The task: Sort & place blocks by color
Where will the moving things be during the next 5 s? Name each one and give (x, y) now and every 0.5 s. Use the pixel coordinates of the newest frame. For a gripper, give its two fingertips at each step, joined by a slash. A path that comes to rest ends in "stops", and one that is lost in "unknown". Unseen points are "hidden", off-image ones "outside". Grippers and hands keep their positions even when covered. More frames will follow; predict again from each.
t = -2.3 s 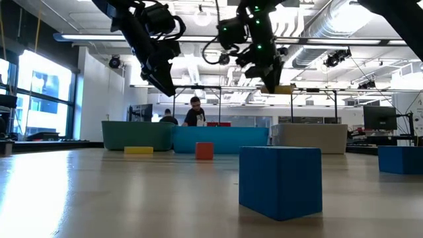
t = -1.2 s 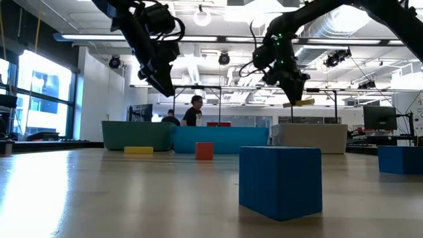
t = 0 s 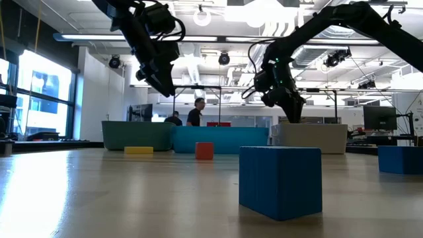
robot's left gripper: (169, 96)/(173, 95) (155, 97)/(160, 95) (146, 82)/(150, 77) (102, 80)/(109, 72) (38, 62)/(45, 53) outside outside outside outside outside outside
robot's right gripper: (294, 124)/(298, 125) (293, 120)/(299, 121) (286, 105)/(292, 107) (277, 94)/(283, 96) (270, 92)/(276, 94) (259, 85)/(266, 88) (255, 80)/(259, 83) stops

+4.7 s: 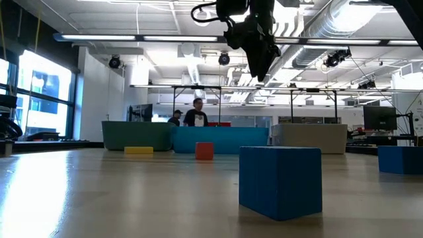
red cube: hidden hidden hidden hidden (116, 75) (133, 88) (130, 106) (128, 121) hidden hidden hidden
robot's left gripper: outside outside outside (45, 81)/(50, 75) (127, 73)/(132, 70) (133, 85)/(138, 84) (130, 106)/(135, 106) (125, 122)/(131, 123) (124, 123)/(132, 125) (126, 127)/(136, 126) (133, 105)/(141, 103)
robot's right gripper: (254, 78)/(260, 82) (254, 78)/(260, 82) (254, 78)/(260, 82) (251, 78)/(256, 82) (242, 78)/(248, 81) (224, 74)/(229, 78) (225, 77)/(230, 80) (228, 79)/(232, 81) (227, 79)/(231, 81) (222, 72)/(227, 77) (227, 63)/(235, 71)

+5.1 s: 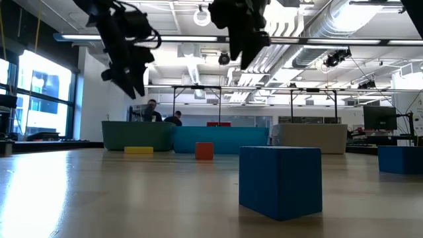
blue cube: (280, 182) (280, 182) (280, 182) (280, 182) (280, 182) (279, 181) (278, 179) (254, 149) (225, 111) (218, 105) (220, 108)
robot's left gripper: (135, 98)/(143, 96) (134, 88)/(139, 84) (126, 84)/(128, 78) (118, 77)/(118, 68) (114, 74)/(112, 64) (114, 74)/(113, 64) (115, 74)/(112, 64) (115, 74)/(113, 65) (122, 79)/(123, 73) (125, 82)/(129, 77) (125, 85)/(133, 79)
robot's right gripper: (234, 62)/(243, 70) (247, 24)/(247, 45) outside outside/(234, 36) (300, 81)/(248, 104) (326, 181)/(263, 170) (302, 182)/(278, 177) (239, 142)/(235, 140) (214, 99)/(213, 98) (219, 107)/(220, 105) (220, 108)/(222, 109)

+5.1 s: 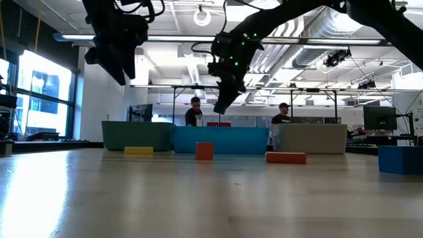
blue cube: (220, 108) (221, 123) hidden hidden hidden hidden hidden hidden hidden hidden hidden
robot's left gripper: (125, 85)/(133, 79) (123, 84)/(132, 77) (107, 84)/(120, 76) (67, 78)/(84, 72) (16, 67)/(38, 63) outside outside outside outside outside outside
robot's right gripper: (218, 109)/(220, 110) (217, 128)/(220, 129) (223, 130)/(227, 131) (227, 130)/(232, 132) (226, 116)/(232, 118) (227, 103)/(231, 105) stops

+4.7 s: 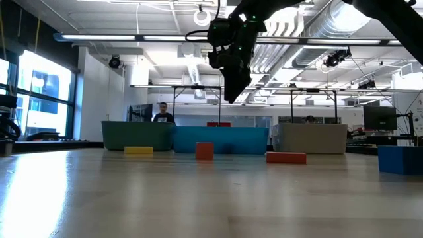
long yellow block: hidden hidden hidden (40, 91) (108, 76) (157, 61) (170, 47) (173, 35) (176, 26) (178, 26) (181, 30)
robot's left gripper: outside outside outside (55, 99)/(64, 94) (122, 81)/(129, 76) (163, 67)/(167, 61) (177, 47)/(179, 40) (179, 33)/(180, 25) (180, 26)/(181, 18) stops
robot's right gripper: (226, 101)/(230, 103) (227, 101)/(231, 104) (223, 77)/(227, 83) (223, 70)/(226, 77) (216, 61)/(215, 72) (209, 53)/(206, 63) (192, 42)/(191, 52) (179, 23)/(181, 36) (175, 19)/(178, 34) (172, 22)/(175, 31) (174, 25)/(176, 32)

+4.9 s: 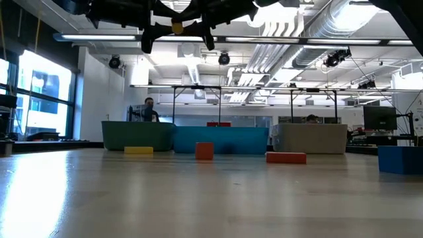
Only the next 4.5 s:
long yellow block: (177, 27) (195, 43) (213, 59) (249, 76) (272, 93) (289, 119) hidden hidden hidden hidden
robot's left gripper: (181, 28)/(182, 17) (179, 38)/(181, 23) (173, 51)/(177, 36) (172, 53)/(176, 40) (172, 53)/(176, 41) (168, 61)/(174, 49) (169, 61)/(175, 49) (173, 60)/(180, 47) (176, 55)/(183, 42) (178, 45)/(182, 34)
robot's right gripper: (173, 23)/(175, 31) (179, 37)/(181, 44) (209, 62)/(213, 66) (250, 83)/(254, 83) (275, 100)/(279, 99) (293, 126)/(297, 125) (292, 130)/(300, 129) (287, 125)/(296, 125) (267, 101)/(277, 102) (249, 73)/(259, 77)

